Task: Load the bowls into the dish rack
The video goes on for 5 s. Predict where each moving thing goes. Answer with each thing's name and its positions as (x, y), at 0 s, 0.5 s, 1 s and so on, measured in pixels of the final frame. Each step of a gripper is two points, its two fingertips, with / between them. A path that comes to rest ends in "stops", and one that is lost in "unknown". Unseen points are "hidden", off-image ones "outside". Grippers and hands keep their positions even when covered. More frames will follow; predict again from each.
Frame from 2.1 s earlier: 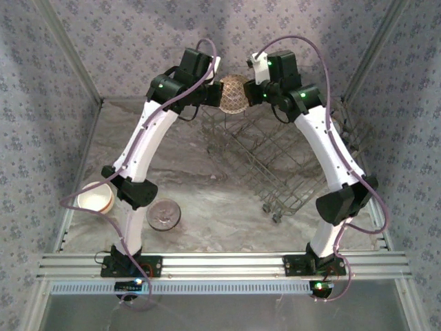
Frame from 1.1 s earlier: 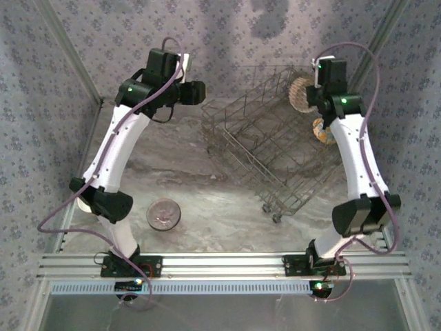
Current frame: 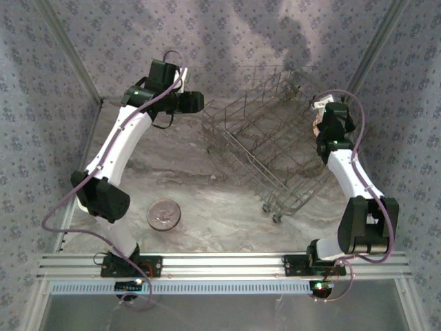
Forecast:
brown lattice-patterned bowl: (327, 123) hidden hidden hidden (325, 132) (326, 133) (325, 134) hidden hidden hidden hidden
robot's right gripper: (342, 116)/(343, 116) (338, 115)/(339, 115) (334, 115)/(334, 114) (334, 117)/(335, 117) (331, 117)/(332, 116) (329, 116)/(330, 115) (324, 121)/(325, 120) (325, 122)/(325, 121) (326, 121)/(326, 120) (331, 109)/(331, 108) (336, 105)/(336, 105)

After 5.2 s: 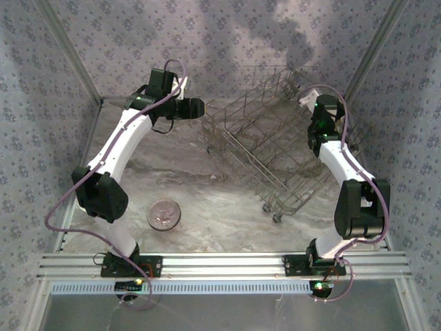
robot's left gripper: (188, 112)/(202, 110) (188, 112)/(202, 110) (188, 111)/(202, 110) (188, 112)/(202, 111) (189, 113)/(203, 112) (189, 113)/(202, 111) (190, 114)/(204, 113) (191, 115)/(204, 114) (192, 116)/(205, 114) (194, 115)/(207, 114) (197, 116)/(210, 115)
robot's right gripper: (336, 103)/(337, 103) (333, 108)/(334, 107) (333, 107)/(333, 107) (333, 104)/(333, 104) (333, 108)/(333, 107) (334, 114)/(335, 114) (333, 113)/(333, 112) (332, 112)/(332, 111) (331, 111)/(331, 111) (329, 111)/(330, 110) (327, 110)/(327, 109)

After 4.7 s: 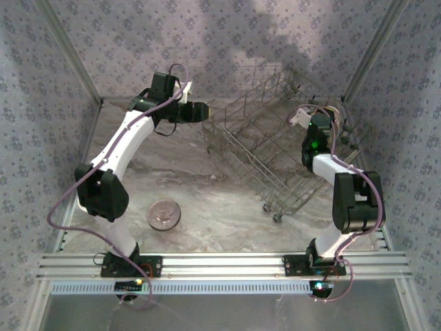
robot's left gripper: (195, 116)/(208, 114) (198, 116)/(210, 115) (202, 119)/(214, 118) (203, 120)/(215, 119) (203, 120)/(215, 119) (203, 120)/(215, 119) (204, 120)/(216, 120) (204, 121)/(216, 120) (204, 121)/(216, 120) (204, 118)/(217, 117) (203, 118)/(215, 116)
robot's right gripper: (329, 111)/(329, 110) (326, 110)/(327, 109) (326, 110)/(327, 109) (329, 112)/(329, 111) (332, 116)/(332, 115) (334, 121)/(337, 117) (332, 127)/(338, 119) (331, 129)/(339, 120) (330, 130)/(339, 119) (332, 129)/(345, 116) (329, 130)/(344, 116)

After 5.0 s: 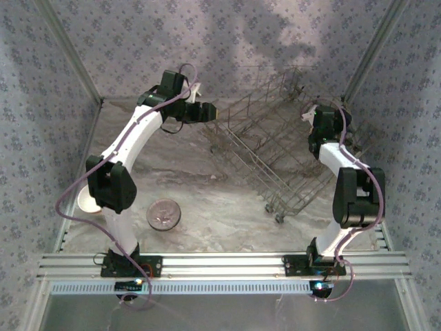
pink bowl: (163, 214) (163, 214) (163, 214) (163, 214) (163, 214) (164, 214) (165, 214) (166, 214) (167, 214) (172, 210) (172, 208)
black and white floral bowl: (164, 216) (164, 216) (164, 216) (164, 216) (164, 216) (165, 216) (166, 216) (167, 216) (168, 216) (172, 211) (173, 210)
robot's left gripper: (203, 118)/(215, 116) (202, 116)/(214, 113) (188, 120)/(201, 116) (155, 170)/(170, 163) (142, 204)/(155, 200) (144, 211)/(154, 208) (148, 215)/(156, 214) (147, 214)/(158, 214) (151, 213)/(155, 213) (155, 211)/(156, 211) (156, 209)/(156, 209)
robot's right gripper: (329, 130)/(344, 116) (327, 132)/(345, 119) (322, 121)/(343, 110) (302, 100)/(325, 91) (287, 109)/(308, 100) (285, 111)/(306, 102) stops

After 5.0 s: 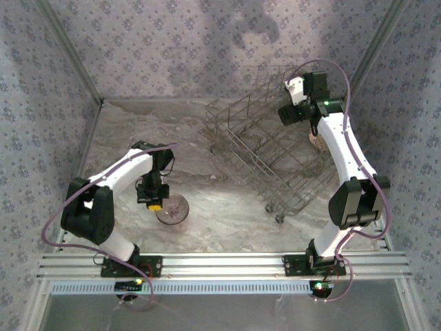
pink bowl: (172, 208) (176, 203) (176, 203) (176, 203) (177, 202) (177, 199) (178, 197) (179, 172) (193, 124) (214, 90) (222, 92)
black and white floral bowl: (173, 210) (176, 204) (177, 204) (177, 204) (177, 204) stops
robot's left gripper: (156, 209)/(156, 209) (160, 203)/(160, 203) (160, 202)/(161, 202) (160, 202)/(162, 202) (160, 202)/(165, 202) (161, 206)/(164, 206) (163, 201)/(163, 201) (163, 187)/(163, 187) (170, 123)/(171, 123) (204, 91)/(204, 91) (208, 92)/(209, 92)
robot's right gripper: (285, 114)/(305, 105) (284, 113)/(304, 104) (281, 114)/(301, 104) (281, 114)/(301, 104) (281, 114)/(301, 104) (281, 114)/(301, 104) (281, 114)/(301, 104) (281, 112)/(301, 102) (261, 92)/(281, 80) (234, 90)/(250, 80) (234, 89)/(245, 83)

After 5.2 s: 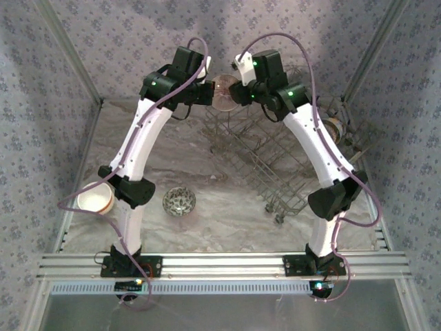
pink bowl: (225, 92) (225, 92) (225, 92) (255, 97) (325, 108) (325, 116) (325, 124) (325, 125) (326, 126) (328, 127) (329, 129)
robot's left gripper: (208, 93)/(208, 93) (208, 95)/(208, 95) (206, 94)/(212, 94) (203, 87)/(219, 87) (206, 101)/(221, 101) (216, 113)/(231, 112) stops
robot's right gripper: (233, 89)/(241, 85) (238, 85)/(239, 84) (237, 85)/(238, 84) (259, 82)/(260, 82) (343, 103)/(344, 103) (344, 118)/(345, 117) (331, 124)/(332, 124) (333, 119)/(333, 118) stops

